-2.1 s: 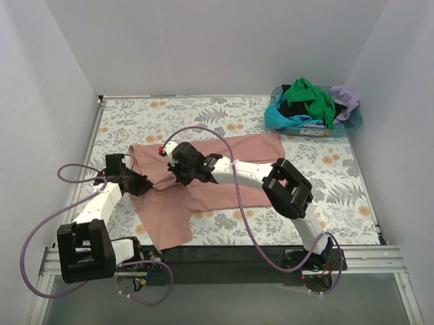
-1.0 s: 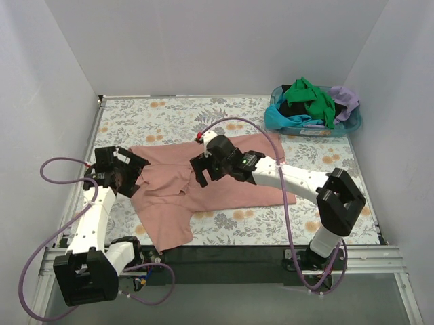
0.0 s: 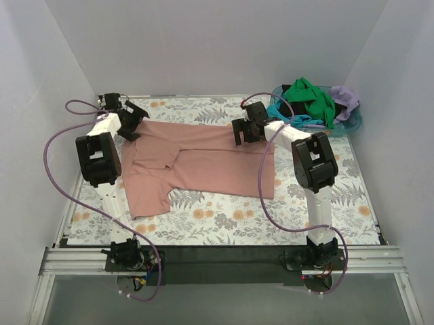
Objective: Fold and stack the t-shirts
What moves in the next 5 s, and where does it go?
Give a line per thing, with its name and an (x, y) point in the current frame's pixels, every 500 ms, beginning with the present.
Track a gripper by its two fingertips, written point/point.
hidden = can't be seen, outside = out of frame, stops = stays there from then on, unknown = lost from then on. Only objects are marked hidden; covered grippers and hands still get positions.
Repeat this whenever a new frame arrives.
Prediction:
pink printed t-shirt: (193, 161) (192, 156) (192, 156) (192, 156) (192, 156) (193, 155) (193, 153) (194, 150) (195, 146) (196, 142) (196, 142)
robot's left gripper: (145, 135)/(144, 116) (136, 142)/(136, 123) (145, 206)/(141, 184) (151, 215)/(147, 193) (145, 209)/(144, 204) (147, 195)/(147, 195) (146, 188)/(146, 188) (147, 166)/(147, 166) (148, 144)/(148, 144) (148, 131)/(148, 131) (145, 133)/(143, 124)
robot's right gripper: (237, 142)/(256, 138) (235, 133)/(253, 127) (247, 182)/(269, 180) (258, 185)/(280, 188) (260, 189)/(282, 192) (262, 185)/(280, 189) (267, 186)/(268, 187) (264, 170)/(264, 170) (266, 149)/(266, 149) (266, 142)/(266, 142) (265, 138)/(271, 140)

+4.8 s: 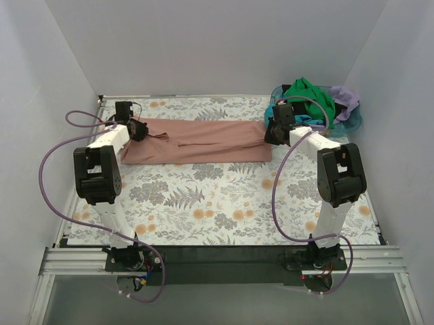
pink printed t-shirt: (196, 142) (196, 141) (196, 141) (201, 147) (206, 160) (206, 163) (206, 162) (206, 162) (206, 162) (206, 160) (202, 146)
robot's left gripper: (146, 130)/(146, 130) (146, 127)/(142, 107) (154, 146)/(152, 126) (160, 128)/(159, 108) (193, 117)/(195, 98) (201, 116)/(202, 96) (191, 157)/(197, 133) (188, 230)/(196, 211) (197, 222)/(197, 222) (196, 216)/(196, 216) (192, 174)/(192, 174)
robot's right gripper: (267, 140)/(267, 140) (258, 136)/(277, 140) (236, 130)/(255, 129) (236, 150)/(254, 148) (212, 208)/(229, 204) (215, 215)/(233, 209) (231, 216)/(250, 212) (237, 222)/(253, 220) (240, 221)/(241, 220) (241, 213)/(241, 213) (231, 165)/(231, 165)

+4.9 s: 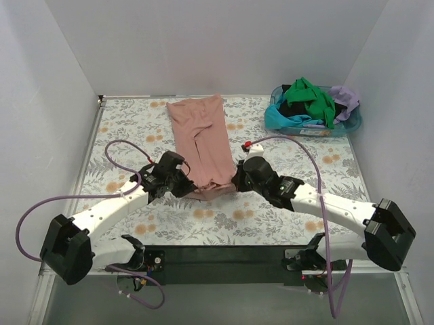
pink printed t-shirt: (203, 148) (201, 140) (201, 136) (201, 136) (201, 136) (201, 135) (201, 134) (201, 134) (201, 134) (209, 152) (215, 177)
robot's left gripper: (196, 184)/(196, 184) (185, 150)/(185, 150) (184, 138)/(184, 138) (179, 147)/(181, 126) (188, 154)/(191, 132) (199, 139)/(203, 119) (193, 122)/(195, 102) (173, 146)/(176, 123) (189, 175)/(191, 165) (198, 177)/(198, 177) (205, 228)/(205, 228)
robot's right gripper: (234, 179)/(234, 179) (223, 138)/(223, 138) (221, 124)/(221, 124) (215, 131)/(233, 128) (211, 156)/(227, 151) (208, 167)/(223, 161) (210, 168)/(225, 162) (218, 157)/(235, 153) (225, 165)/(235, 165) (236, 174)/(236, 174) (247, 224)/(247, 224)

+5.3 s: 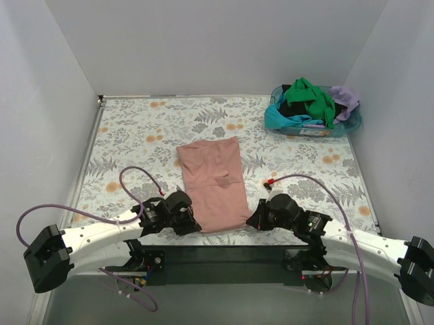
pink printed t-shirt: (214, 185) (212, 169) (213, 161) (212, 158) (211, 158) (211, 160) (210, 160) (211, 161) (222, 162) (282, 161) (312, 158)
robot's left gripper: (201, 224)/(201, 224) (195, 178)/(195, 177) (189, 142)/(189, 142) (184, 149)/(189, 129) (192, 152)/(198, 131) (199, 182)/(205, 161) (181, 174)/(187, 152) (164, 184)/(168, 161) (166, 186)/(170, 163) (170, 182)/(174, 159) (168, 182)/(172, 159)
robot's right gripper: (248, 220)/(248, 220) (243, 170)/(243, 170) (238, 137)/(238, 137) (226, 135)/(237, 135) (224, 141)/(241, 140) (219, 167)/(235, 167) (222, 167)/(239, 165) (227, 161)/(238, 160) (244, 165)/(244, 165) (308, 167)/(308, 167) (340, 160)/(340, 160)

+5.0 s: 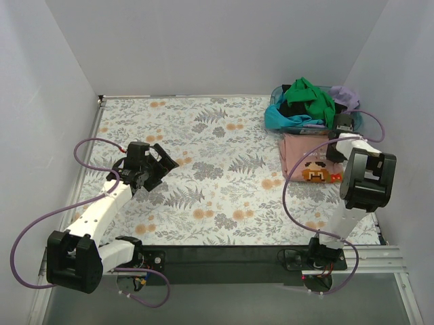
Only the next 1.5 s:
robot's left gripper: (169, 182)/(173, 160) (167, 182)/(171, 159) (162, 189)/(165, 166) (158, 194)/(160, 171)
robot's right gripper: (337, 161)/(337, 161) (338, 157)/(353, 159) (328, 147)/(353, 157) (298, 183)/(319, 192)

